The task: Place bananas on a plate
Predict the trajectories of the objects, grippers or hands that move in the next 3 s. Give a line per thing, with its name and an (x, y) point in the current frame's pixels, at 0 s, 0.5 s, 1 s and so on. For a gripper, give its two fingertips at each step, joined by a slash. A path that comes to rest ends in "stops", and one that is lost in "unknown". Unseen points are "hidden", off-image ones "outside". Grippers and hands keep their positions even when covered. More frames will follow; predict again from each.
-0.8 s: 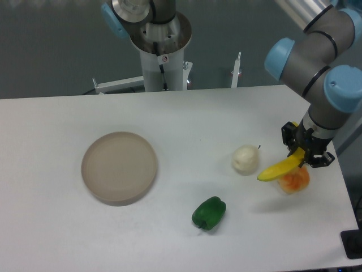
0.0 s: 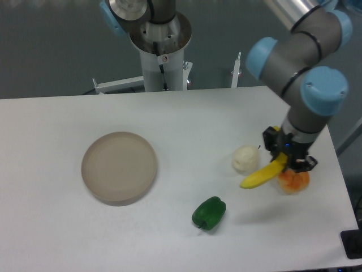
yellow banana: (275, 166) (202, 168) (163, 165) (132, 164) (128, 172) stops
gripper: (287, 169)/(278, 162) (212, 172)/(204, 164) (155, 171)/(148, 163) (139, 165)/(133, 158) (136, 175)/(126, 162) (179, 194)/(156, 173) (276, 176)/(245, 159)

